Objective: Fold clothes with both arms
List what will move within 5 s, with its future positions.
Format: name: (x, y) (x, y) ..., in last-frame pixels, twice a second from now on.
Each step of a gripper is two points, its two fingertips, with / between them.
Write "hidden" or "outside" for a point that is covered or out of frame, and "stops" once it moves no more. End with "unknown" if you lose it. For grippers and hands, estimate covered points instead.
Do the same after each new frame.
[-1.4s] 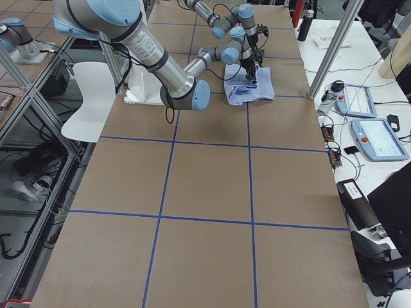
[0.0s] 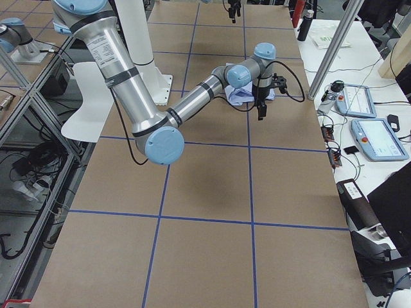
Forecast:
robot's left gripper: (239, 18)/(234, 24) outside/(225, 4) outside outside/(216, 0) outside outside stops
robot's right gripper: (256, 107)/(260, 120) (243, 145)/(249, 161) (223, 176)/(229, 196) (220, 179)/(224, 200) (216, 183)/(220, 204) (209, 192)/(210, 214) (206, 195)/(206, 219) stops

